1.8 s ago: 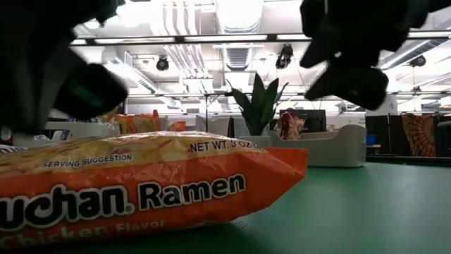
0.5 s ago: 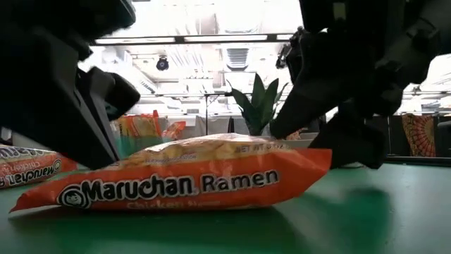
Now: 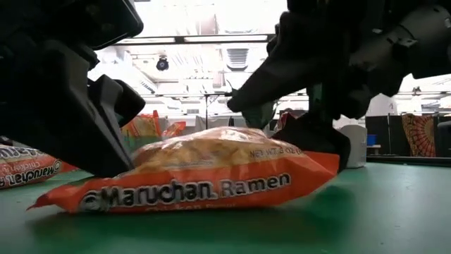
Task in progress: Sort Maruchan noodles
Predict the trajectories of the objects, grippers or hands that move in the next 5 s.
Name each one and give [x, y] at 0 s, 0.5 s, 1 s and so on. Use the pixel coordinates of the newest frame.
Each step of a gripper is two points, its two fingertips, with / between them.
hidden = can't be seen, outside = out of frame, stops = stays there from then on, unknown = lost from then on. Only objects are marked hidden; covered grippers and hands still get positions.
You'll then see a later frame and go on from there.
orange Maruchan chicken ramen packet: [194, 172] [204, 171] [203, 164] [207, 144] [218, 90] [221, 55] [221, 60] [224, 69] [228, 79] [231, 83] [232, 85]
robot's left gripper: [125, 174]/[125, 174] [154, 155]/[154, 155] [165, 151]/[165, 151] [161, 110]/[161, 110] [177, 9]/[177, 9] [182, 44]/[182, 44] [177, 87]/[177, 87] [180, 106]/[180, 106] [180, 113]/[178, 113] [180, 118]/[177, 118] [175, 127]/[172, 126]
robot's right gripper: [235, 112]/[249, 161] [224, 120]/[236, 154] [219, 122]/[225, 140] [220, 119]/[220, 120] [221, 54]/[221, 54] [227, 35]/[227, 35] [221, 43]/[221, 43] [225, 55]/[225, 55] [230, 64]/[230, 64] stops

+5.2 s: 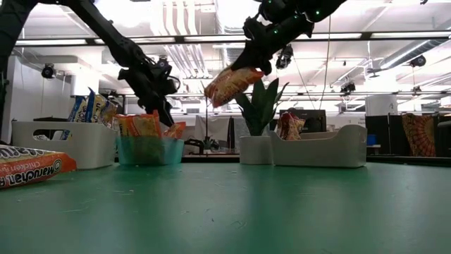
orange Maruchan chicken ramen packet: [232, 85] [232, 85] [220, 86] [209, 87] [196, 96] [185, 113] [179, 122] [176, 127] [174, 128] [170, 130] [165, 133]
robot's left gripper: [174, 126]/[172, 125] [175, 124]/[172, 123] [174, 132]/[171, 131] [169, 130]/[169, 130] [163, 120]/[163, 120] [155, 110]/[155, 110] [153, 109]/[153, 109] [171, 105]/[171, 105] [178, 101]/[178, 98] [172, 110]/[173, 109] [157, 122]/[157, 122]
robot's right gripper: [232, 68]/[232, 68] [233, 68]/[233, 68] [232, 72]/[232, 72] [217, 70]/[217, 70] [198, 79]/[198, 79] [186, 96]/[186, 96] [179, 107]/[179, 107] [175, 110]/[175, 110] [174, 110]/[177, 111] [173, 110]/[176, 111] [178, 105]/[181, 106]

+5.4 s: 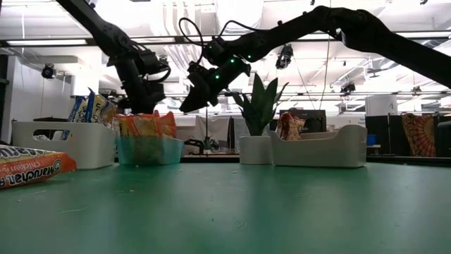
robot's left gripper: [152, 127]/[152, 127] [158, 125]/[159, 125] [161, 104]/[163, 103] [182, 47]/[182, 45] [177, 27]/[176, 24] [179, 10]/[177, 6] [180, 8]/[179, 4] [183, 16]/[182, 12] [206, 44]/[205, 41] [248, 78]/[248, 76] [268, 134]/[267, 133]
robot's right gripper: [183, 108]/[186, 109] [182, 106]/[185, 107] [185, 80]/[187, 82] [197, 43]/[198, 47] [292, 20]/[292, 24] outside outside [336, 96]/[336, 96] [340, 100]/[341, 101] [349, 124]/[354, 127] [335, 133]/[355, 147]

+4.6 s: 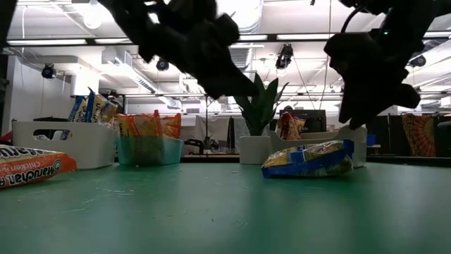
blue and yellow Maruchan ramen packet: [309, 159] [309, 159] [309, 159] [310, 158] [304, 139] [290, 98] [277, 62] [269, 50] [260, 37] [242, 30] [186, 43]
robot's left gripper: [256, 90]/[255, 88] [270, 141]/[270, 140] [277, 148]/[277, 148] [280, 163]/[281, 163] [280, 160]/[281, 159] [261, 99]/[260, 98] [235, 20]/[234, 16] [234, 30]/[233, 12] [241, 31]/[238, 10] [240, 29]/[240, 24] [196, 35]/[196, 34]
robot's right gripper: [344, 123]/[352, 128] [336, 139]/[358, 154] [317, 132]/[337, 155] [306, 145]/[323, 167] [299, 148]/[308, 159] [292, 118]/[294, 123] [273, 52]/[273, 54] [265, 30]/[265, 31] [257, 20]/[258, 21] [255, 19]/[257, 21] [267, 2]/[271, 6]

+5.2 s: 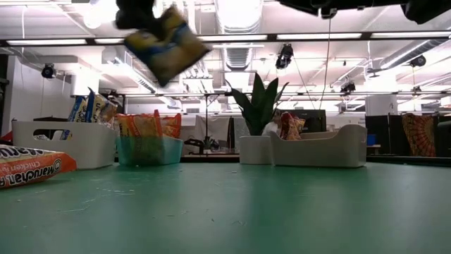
blue and yellow Maruchan ramen packet: [167, 47] [124, 46] [85, 48] [67, 70] [63, 93] [71, 109] [76, 123] [74, 125] stops
orange Maruchan chicken ramen packet: [11, 167] [11, 167] [11, 167] [11, 167] [11, 167] [11, 167] [11, 167] [11, 167] [11, 167] [11, 167] [27, 168]
robot's left gripper: [163, 42]/[164, 41] [112, 38]/[112, 38] [90, 42]/[90, 42] [51, 61]/[51, 61] [64, 84]/[65, 84] [71, 98]/[72, 98] [74, 110]/[79, 113] [74, 107]/[82, 111] [105, 71]/[114, 68] [88, 43]/[90, 36] outside
robot's right gripper: outside/[278, 2] outside [259, 28]/[264, 32] [261, 34]/[267, 36] [261, 32]/[266, 34] [261, 34]/[267, 35] [261, 34]/[267, 35] [261, 34]/[267, 35] [261, 33]/[267, 34] [262, 36]/[267, 37] [264, 42]/[269, 44]

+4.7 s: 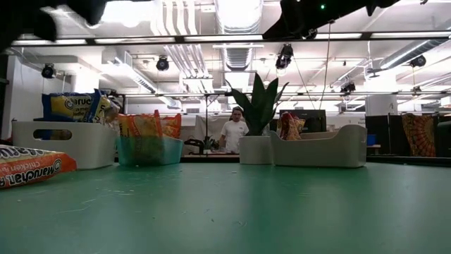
orange Maruchan chicken ramen packet: [11, 167] [42, 169] [73, 171] [101, 172] [120, 171] stops
robot's left gripper: outside outside outside [156, 71]/[156, 71] [110, 126]/[110, 126] [104, 147]/[104, 147] [91, 157]/[91, 157] [76, 143]/[76, 143] [69, 170]/[69, 170] [87, 176]/[87, 176] [93, 177]/[93, 177]
robot's right gripper: [262, 37]/[268, 39] [265, 45]/[270, 47] [266, 48]/[271, 50] [266, 49]/[271, 51] [265, 49]/[270, 52] [259, 39]/[259, 50] [231, 76]/[235, 89] [209, 87]/[218, 108] [185, 110]/[200, 130] [170, 145]/[191, 162] [156, 128]/[175, 154]

